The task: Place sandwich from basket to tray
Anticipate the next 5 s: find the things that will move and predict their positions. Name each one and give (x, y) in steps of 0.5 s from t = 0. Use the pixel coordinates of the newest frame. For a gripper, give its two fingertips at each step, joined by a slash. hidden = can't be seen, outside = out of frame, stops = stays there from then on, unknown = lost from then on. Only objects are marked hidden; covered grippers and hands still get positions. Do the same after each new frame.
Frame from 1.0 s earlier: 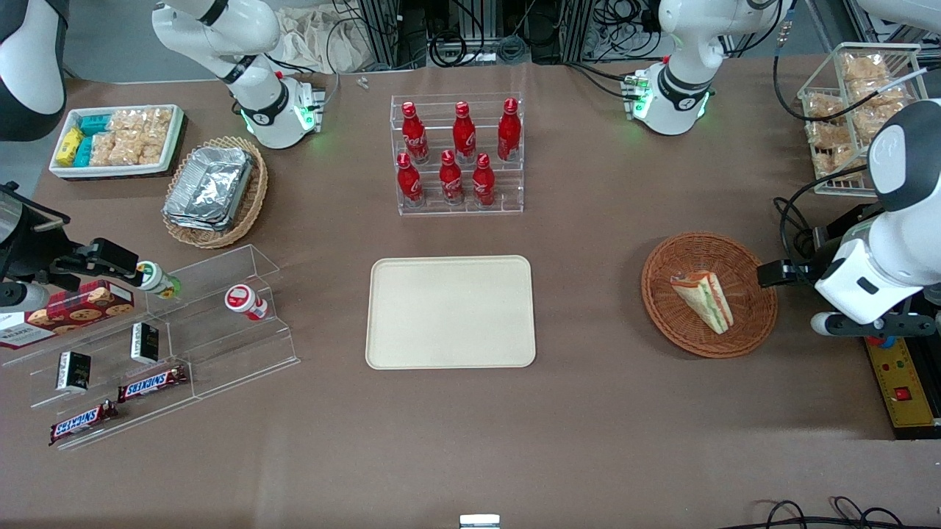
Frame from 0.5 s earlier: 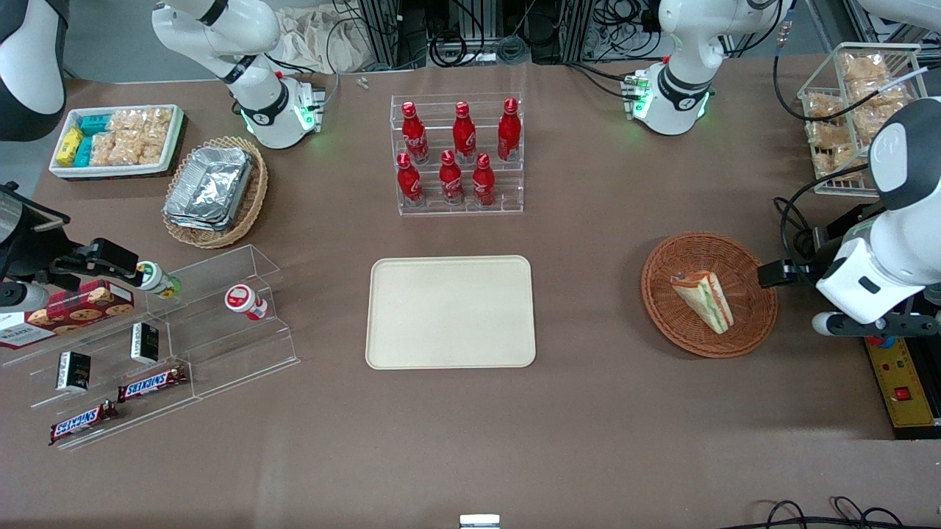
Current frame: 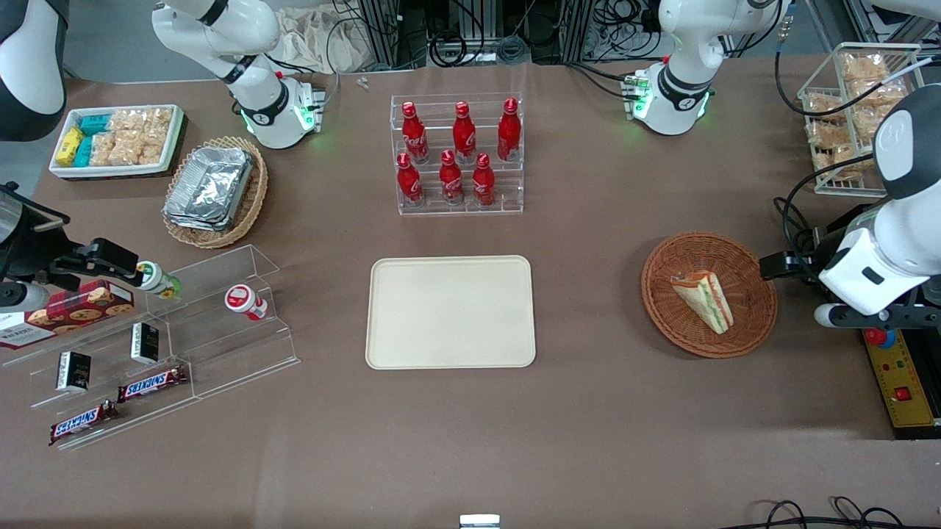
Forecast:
triangular sandwich: (704, 300) (704, 300) (704, 300) (704, 300) (704, 300) (704, 300) (705, 290) (677, 275) (610, 272) (544, 280) (513, 293)
gripper: (765, 276)/(823, 276) (736, 285)/(788, 284) (702, 294)/(747, 285) (684, 297)/(724, 285) (682, 296)/(720, 284) (686, 297)/(706, 289) (699, 286)/(707, 283) (676, 264)/(684, 263) (598, 246)/(606, 247) (536, 256)/(543, 258) (507, 274)/(513, 276)

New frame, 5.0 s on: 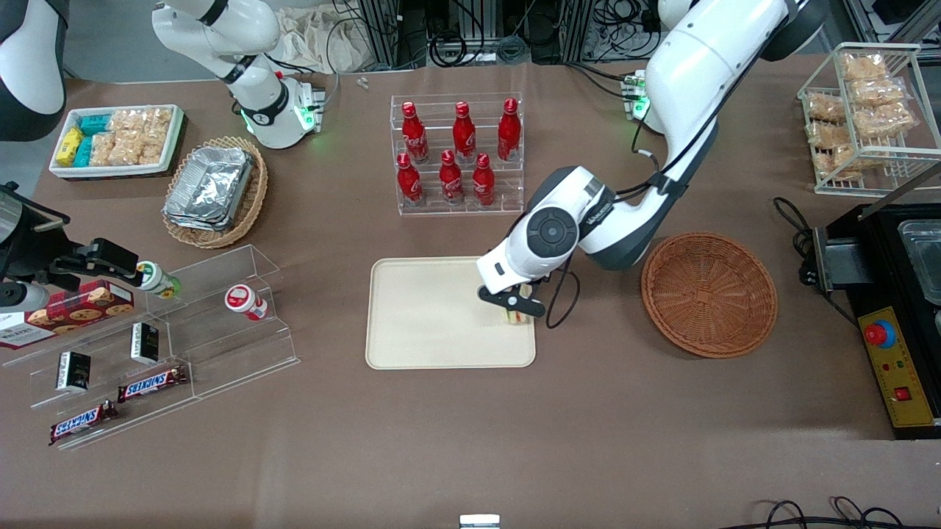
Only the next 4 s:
gripper: (508, 273)/(514, 274) (505, 283)/(510, 285) (500, 286)/(526, 292) (565, 274)/(611, 281) (679, 270)/(731, 271) (752, 260)/(805, 255) (769, 263)/(824, 259) (771, 290)/(824, 283) (773, 281)/(824, 272)

